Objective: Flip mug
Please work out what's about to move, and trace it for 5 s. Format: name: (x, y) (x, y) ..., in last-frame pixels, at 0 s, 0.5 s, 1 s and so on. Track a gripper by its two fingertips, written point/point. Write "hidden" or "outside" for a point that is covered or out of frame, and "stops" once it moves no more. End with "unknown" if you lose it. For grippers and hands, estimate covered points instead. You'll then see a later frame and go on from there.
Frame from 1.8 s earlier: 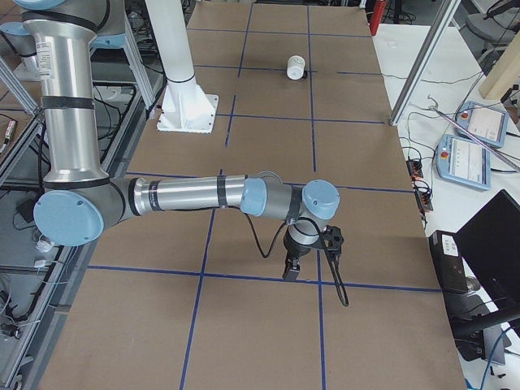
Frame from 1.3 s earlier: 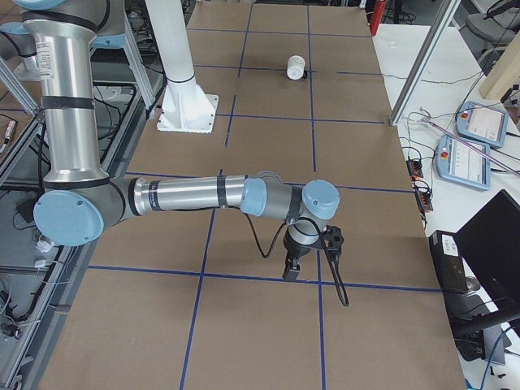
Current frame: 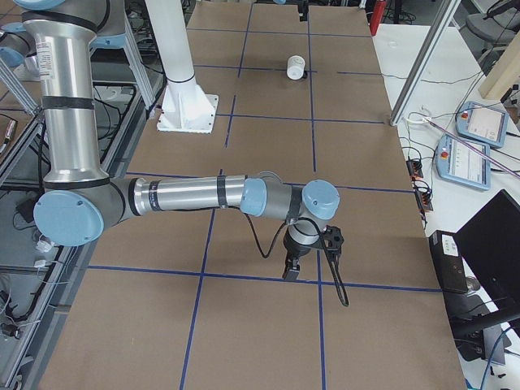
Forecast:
robot's left gripper: (302, 25)/(298, 25) (298, 39)/(297, 38) (295, 52)/(297, 49) (296, 59)/(298, 55) (294, 63)/(298, 59) (294, 66)/(297, 62) (293, 67)/(294, 66) (289, 65)/(290, 65) (290, 66)/(290, 66) (294, 66)/(294, 66) (299, 68)/(300, 68)

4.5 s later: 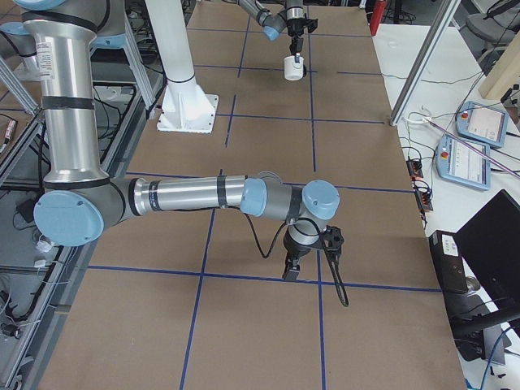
white mug with black handle: (294, 68) (295, 74) (295, 80) (295, 87) (289, 96) (284, 105) (282, 107) (280, 109) stops
robot's left gripper: (294, 66)/(294, 66) (299, 68)/(300, 68) (301, 78)/(301, 78) (292, 93)/(292, 94) (285, 106)/(285, 107) (280, 110)/(280, 111) (278, 112)/(278, 113) (275, 114)/(275, 116) (276, 105)/(274, 117) (289, 83)/(285, 94) (301, 57)/(295, 67)

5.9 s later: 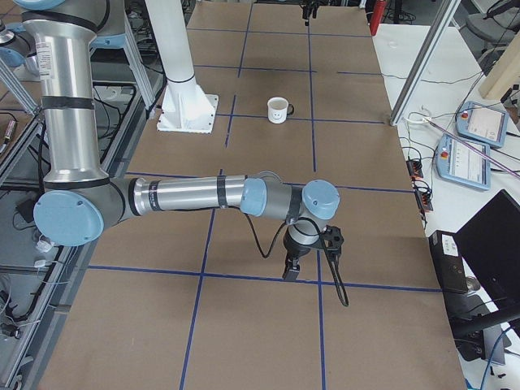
robot's left gripper: (310, 22)/(303, 29) (304, 2)/(299, 9) outside/(295, 4) outside/(293, 4) outside/(288, 2) stops

